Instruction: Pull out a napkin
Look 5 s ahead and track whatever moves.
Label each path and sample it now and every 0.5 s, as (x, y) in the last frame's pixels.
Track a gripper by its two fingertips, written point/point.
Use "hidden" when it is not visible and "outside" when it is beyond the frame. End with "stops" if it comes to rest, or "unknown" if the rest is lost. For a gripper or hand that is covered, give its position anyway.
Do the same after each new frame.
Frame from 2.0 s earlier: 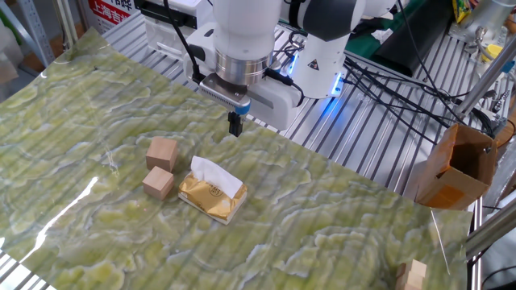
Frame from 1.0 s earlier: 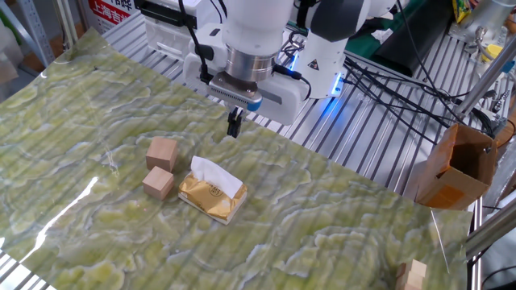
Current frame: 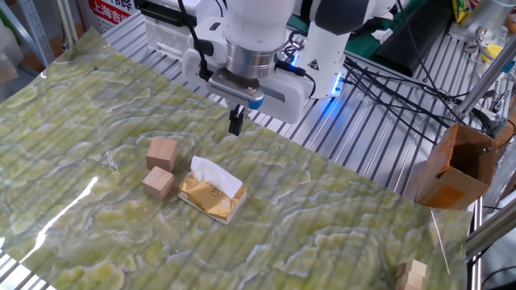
robot gripper: (232, 132)/(237, 135) (230, 136)/(235, 139) (229, 136)/(234, 139) (229, 136)/(234, 139) (227, 135)/(236, 140) (224, 133)/(240, 141) (216, 129)/(248, 145) (210, 126)/(254, 148) (210, 130)/(254, 151) (209, 146)/(251, 166) (205, 161)/(244, 180)

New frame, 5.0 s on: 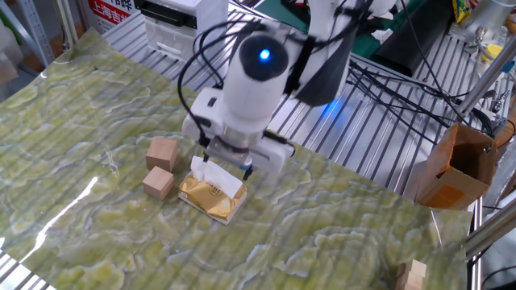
robot gripper: (205, 161)/(244, 180) (197, 168)/(235, 184) (197, 170)/(234, 185) (198, 171)/(235, 187) (199, 172)/(237, 188) (199, 172)/(237, 188) (199, 172)/(237, 188) (210, 176)/(227, 184) (214, 177)/(224, 182) (217, 178)/(221, 180) (217, 172)/(221, 173)

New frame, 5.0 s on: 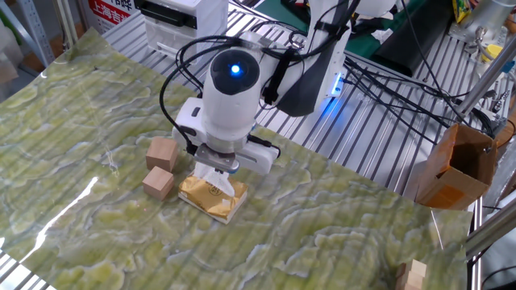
white paper napkin: (215, 177) (218, 172) (221, 168) (234, 150) (250, 146) (268, 146) (279, 157) (280, 176) (274, 180) (276, 212) (276, 214)
robot gripper: (217, 172)/(221, 173) (218, 162)/(223, 164) (225, 143)/(229, 145) (236, 126)/(241, 129) (253, 121)/(258, 123) (273, 122)/(278, 124) (285, 133)/(289, 135) (285, 155)/(289, 157) (274, 160)/(281, 163) (261, 153)/(292, 169) (252, 147)/(302, 172)

